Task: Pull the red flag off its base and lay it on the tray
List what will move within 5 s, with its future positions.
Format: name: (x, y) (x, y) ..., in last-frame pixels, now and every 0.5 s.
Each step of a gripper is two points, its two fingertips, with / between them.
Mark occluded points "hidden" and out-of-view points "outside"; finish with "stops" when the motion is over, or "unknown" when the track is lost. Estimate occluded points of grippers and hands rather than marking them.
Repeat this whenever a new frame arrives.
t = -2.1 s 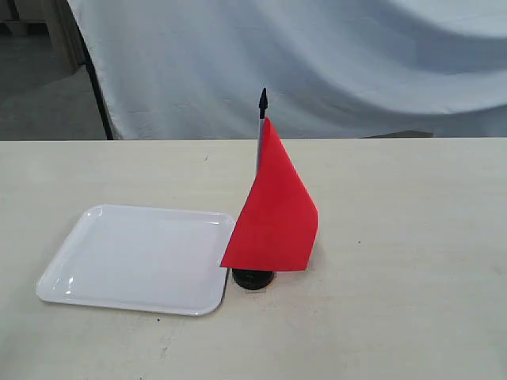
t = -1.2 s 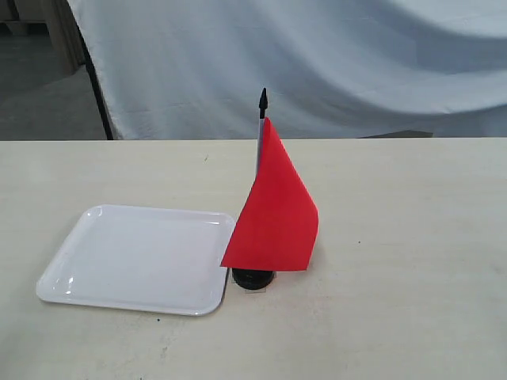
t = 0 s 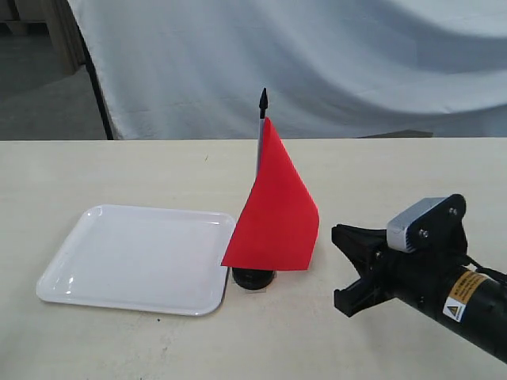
red flag on a pole: (272, 209) (272, 209) (272, 209) (265, 203) (257, 197) (255, 184) (253, 160) (247, 156) (212, 186) (162, 215) (165, 226)
robot's right gripper: (337, 234)/(337, 234) (317, 242)/(347, 222) (303, 248)/(359, 214) (254, 248)/(305, 208) (229, 229)/(277, 192) (241, 215)/(262, 198) (241, 200)/(243, 198) (265, 181)/(267, 179) (243, 199)/(244, 196) (181, 232)/(181, 229) (183, 246)/(183, 243)

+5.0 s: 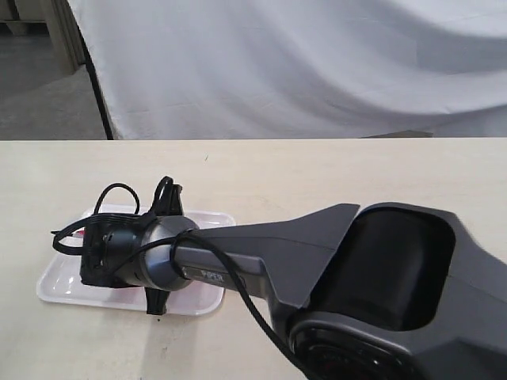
red flag on a pole: (165, 226) (177, 222) stops
robot's right gripper: (183, 246)/(183, 243) (176, 270)/(184, 220) (149, 254)/(168, 202) (201, 251)/(202, 251) (448, 201)/(448, 200) outside outside outside outside outside outside

